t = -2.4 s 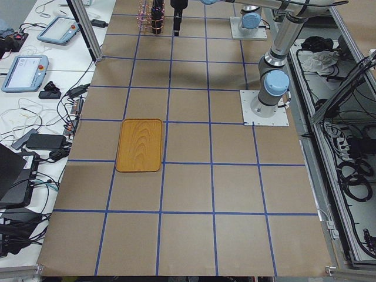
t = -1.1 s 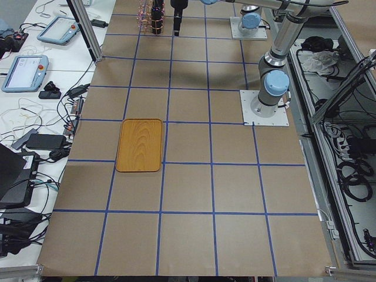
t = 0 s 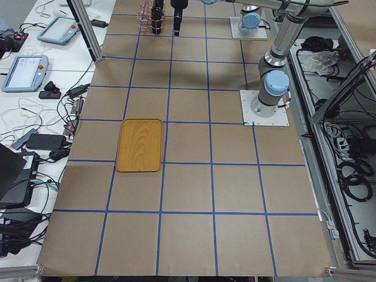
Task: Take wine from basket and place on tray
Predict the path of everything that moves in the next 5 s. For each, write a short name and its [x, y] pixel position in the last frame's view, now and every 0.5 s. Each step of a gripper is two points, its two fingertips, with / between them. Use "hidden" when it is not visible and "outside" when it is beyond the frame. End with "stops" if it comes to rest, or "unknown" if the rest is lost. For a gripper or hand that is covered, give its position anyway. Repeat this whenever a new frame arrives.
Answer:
dark wine bottle: [157, 11] [157, 11] [157, 11] [157, 11] [157, 10] [157, 6] [158, 1] [166, 0] [172, 8] [176, 20] [180, 32]
robot's right gripper: outside outside outside outside outside outside outside outside outside outside [183, 17]/[183, 14]

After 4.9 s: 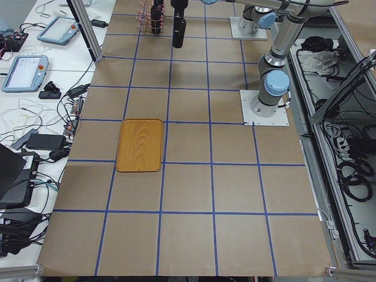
dark wine bottle: [179, 31] [183, 40] [188, 50] [190, 55] stops
robot's right gripper: [182, 13]/[182, 10] [188, 32]/[188, 29] [191, 41]/[192, 38] [191, 43]/[192, 39] [188, 40]/[190, 32] [180, 21]/[184, 14] [171, 3]/outside outside outside outside outside

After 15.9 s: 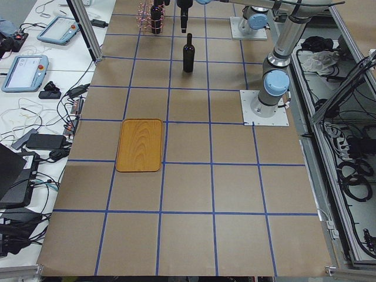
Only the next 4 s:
dark wine bottle: [189, 55] [189, 55] [189, 55] [189, 55] [183, 52] [175, 53] [159, 70] [149, 96] [142, 122]
robot's left gripper: [184, 31]/[184, 20] [188, 39]/[189, 28] [190, 44]/[190, 34] [190, 45]/[190, 37] [189, 43]/[189, 39] [178, 40]/[178, 36] [159, 59]/[159, 54] [146, 92]/[147, 87] [139, 114]/[139, 108]

